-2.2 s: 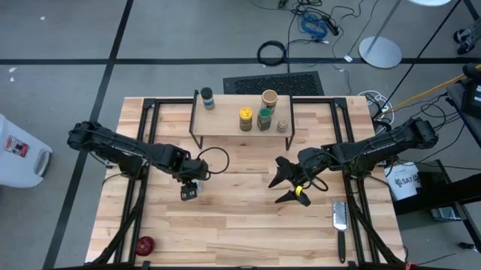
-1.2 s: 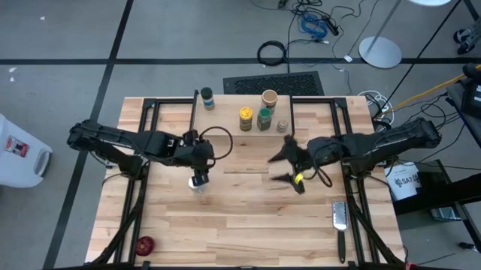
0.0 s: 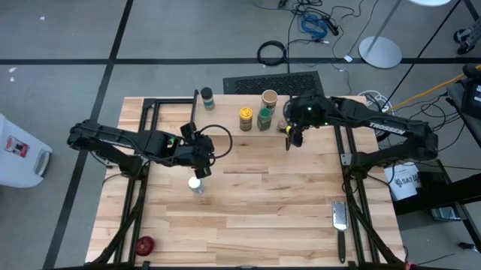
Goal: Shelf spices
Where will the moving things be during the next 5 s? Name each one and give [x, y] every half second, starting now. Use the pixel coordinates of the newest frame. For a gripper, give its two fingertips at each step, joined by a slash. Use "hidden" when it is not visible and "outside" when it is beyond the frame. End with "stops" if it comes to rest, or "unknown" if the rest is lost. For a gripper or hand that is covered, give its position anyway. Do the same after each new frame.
small clear glass shaker: [283, 126] [283, 126] [283, 126] [283, 126] [283, 126] [286, 130] [293, 155] [293, 173] [287, 180] [282, 186] [279, 189]
robot's right gripper: [280, 131]/[284, 116] [280, 129]/[284, 115] [280, 132]/[284, 118] [279, 130]/[283, 119] [280, 129]/[282, 121] [282, 131]/[285, 123] [292, 158]/[292, 150] [299, 181]/[299, 172] [288, 191]/[287, 182] [282, 192]/[282, 184] [277, 191]/[276, 183]

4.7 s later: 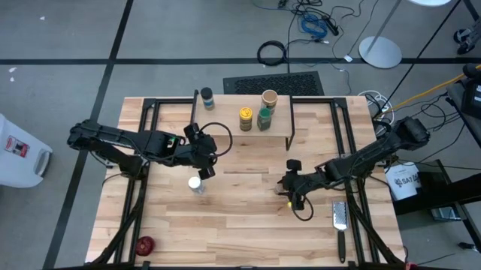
robot's left gripper: [214, 141]/[218, 154] [214, 141]/[218, 154] [214, 141]/[218, 154] [214, 141]/[218, 154] [216, 139]/[221, 152] [222, 131]/[225, 145] [218, 107]/[222, 120] stops
robot's right gripper: [279, 192]/[278, 184] [276, 191]/[276, 183] [275, 191]/[275, 182] [276, 192]/[275, 180] [279, 189]/[279, 176] [283, 186]/[283, 174] [284, 187]/[285, 174] [278, 192]/[279, 177] [275, 194]/[277, 179] [277, 191]/[277, 184] [286, 192]/[287, 185]

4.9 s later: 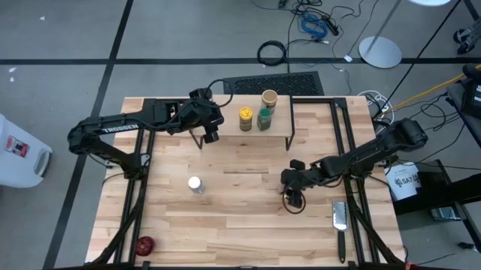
small clear glass shaker: [281, 187] [295, 191] stops
robot's left gripper: [217, 106]/[221, 119] [218, 107]/[222, 120] [218, 109]/[222, 121] [219, 109]/[223, 122] [219, 109]/[223, 122] [219, 110]/[223, 122] [212, 96]/[218, 108] [210, 85]/[216, 97] [203, 85]/[209, 101] [206, 87]/[211, 103] [207, 88]/[211, 104]
robot's right gripper: [282, 193]/[283, 185] [295, 192]/[296, 184] [294, 193]/[295, 185] [295, 194]/[296, 186] [294, 194]/[295, 184] [291, 189]/[293, 178] [289, 185]/[291, 173] stops

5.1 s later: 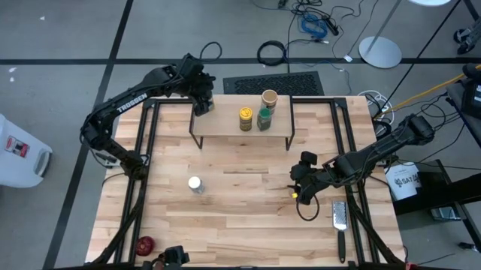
black-lidded spice jar: [207, 98] [207, 98] [208, 105] [214, 141] [238, 165] [267, 182] [279, 189] [276, 190] [277, 190] [280, 190] [283, 190]
robot's left gripper: [207, 88]/[211, 104] [208, 91]/[210, 101] [208, 99]/[211, 108] [217, 131]/[216, 142] [240, 155]/[240, 167] [270, 172]/[269, 184] [281, 180]/[280, 191] [278, 180]/[277, 191] [280, 180]/[279, 191] [282, 181]/[281, 192] [284, 180]/[283, 192]
robot's right gripper: [289, 185]/[291, 173] [289, 185]/[291, 173] [289, 185]/[291, 173] [288, 185]/[291, 173] [290, 184]/[293, 171] [309, 189]/[312, 176] [315, 186]/[318, 173] stops

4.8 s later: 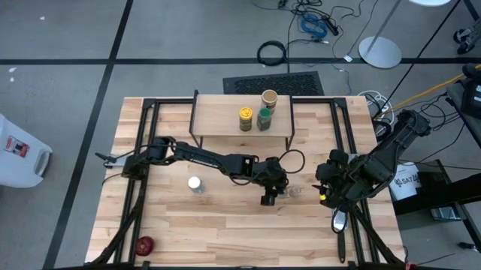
robot's left gripper: [284, 181]/[283, 192] [286, 180]/[285, 193] [280, 168]/[280, 181] [255, 128]/[258, 143] [236, 115]/[241, 128] [221, 109]/[226, 122] [205, 105]/[211, 119] [207, 110]/[212, 123] stops
robot's right gripper: [314, 184]/[318, 172] [314, 184]/[318, 172] [313, 183]/[317, 171] [307, 176]/[312, 163] [294, 160]/[302, 148] [284, 131]/[294, 121] [273, 118]/[283, 105] [264, 122]/[276, 109] [260, 121]/[274, 110] [258, 119]/[273, 109] [256, 118]/[271, 110]

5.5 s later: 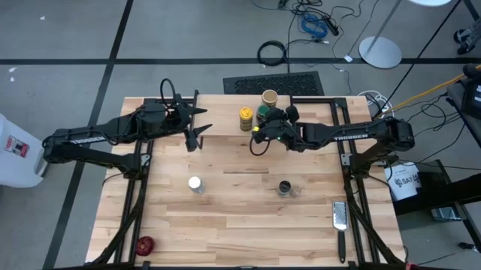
green-lidded spice jar: [263, 116] [264, 122] [269, 136] [274, 150] [272, 166] [266, 177] [263, 180] stops
robot's left gripper: [208, 111]/[212, 124] [208, 111]/[212, 124] [208, 111]/[212, 124] [210, 116]/[213, 130] [212, 120]/[214, 134] [242, 150]/[240, 165] [256, 164]/[254, 186] [263, 167]/[260, 189] [263, 169]/[261, 188] [264, 172]/[262, 187] [265, 174]/[263, 185]
robot's right gripper: [259, 117]/[267, 112] [260, 123]/[268, 117] [267, 129]/[274, 122] [271, 148]/[275, 140] [272, 170]/[275, 160] [265, 183]/[267, 173] stops

